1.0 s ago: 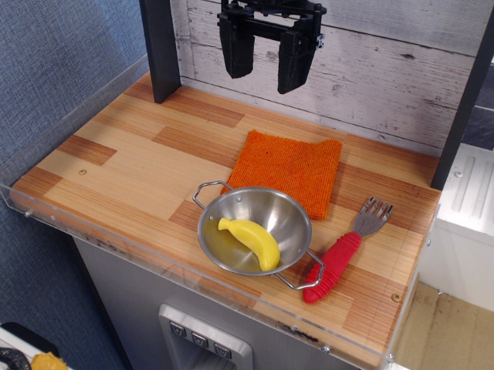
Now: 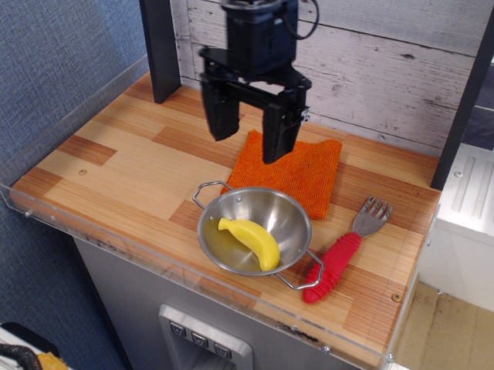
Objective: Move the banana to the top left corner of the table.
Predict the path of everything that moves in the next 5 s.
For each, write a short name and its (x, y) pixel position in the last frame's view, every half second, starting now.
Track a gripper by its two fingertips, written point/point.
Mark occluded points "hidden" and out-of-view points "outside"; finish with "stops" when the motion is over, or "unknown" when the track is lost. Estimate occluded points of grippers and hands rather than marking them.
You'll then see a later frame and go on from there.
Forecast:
yellow toy banana: (253, 240) (253, 240) (253, 240) (254, 241) (256, 244) (259, 250) (252, 257) (268, 253) (271, 252) (273, 253) (270, 259)
steel bowl with two handles: (255, 232) (255, 232) (255, 232) (255, 232) (257, 234) (274, 235) (270, 239) (270, 238) (270, 238) (273, 239) (272, 246)
black robot gripper: (223, 137)/(275, 160) (206, 187)/(256, 217) (190, 237)/(238, 274) (213, 224)/(260, 257) (244, 220)/(289, 251) (249, 228)/(296, 260) (242, 229)/(288, 262) (242, 211)/(289, 244) (244, 209)/(291, 241) (255, 232)/(306, 262) (249, 247)/(301, 277)

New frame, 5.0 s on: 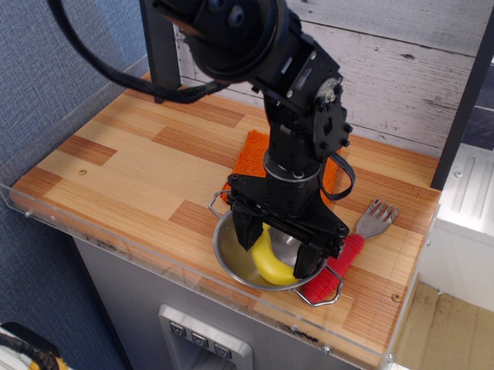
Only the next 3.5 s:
yellow toy banana: (270, 259) (259, 258) (247, 257) (195, 200) (144, 143) (134, 128) (140, 133) (149, 133)
steel bowl with two handles: (272, 246) (265, 246) (258, 245) stops
black robot gripper: (249, 247)/(301, 277) (239, 257)/(281, 280) (228, 267)/(260, 284) (181, 208)/(210, 222) (134, 150)/(161, 160) (123, 133)/(148, 141) (123, 129)/(152, 139) (126, 145)/(167, 159)

